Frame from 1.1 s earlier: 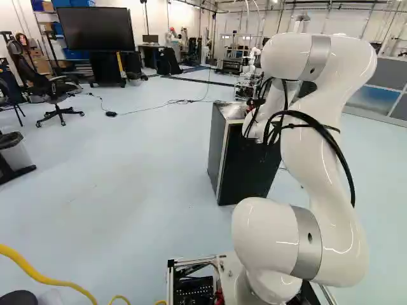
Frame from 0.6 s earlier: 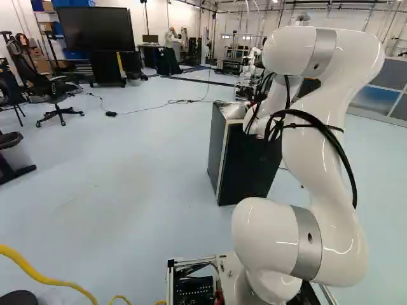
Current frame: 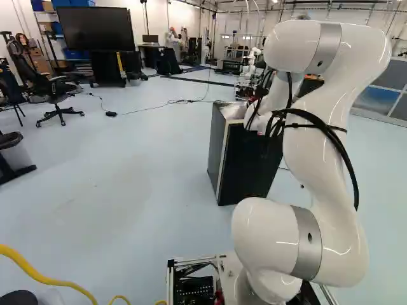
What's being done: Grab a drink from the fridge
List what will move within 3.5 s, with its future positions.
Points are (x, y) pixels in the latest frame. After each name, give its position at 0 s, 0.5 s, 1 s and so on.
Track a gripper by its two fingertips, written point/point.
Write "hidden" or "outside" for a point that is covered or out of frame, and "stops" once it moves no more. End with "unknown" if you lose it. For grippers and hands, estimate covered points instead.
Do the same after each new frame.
red drink can: (251, 104) (251, 102) (246, 103) (240, 106) (234, 111) (229, 117) (227, 125) (226, 130)
robot gripper: (246, 103)/(258, 103) (245, 102)/(257, 102) (240, 102)/(253, 102) (234, 105)/(247, 105) (227, 110)/(241, 110) (222, 117)/(236, 117) (220, 127)/(235, 126) (219, 132)/(235, 131)

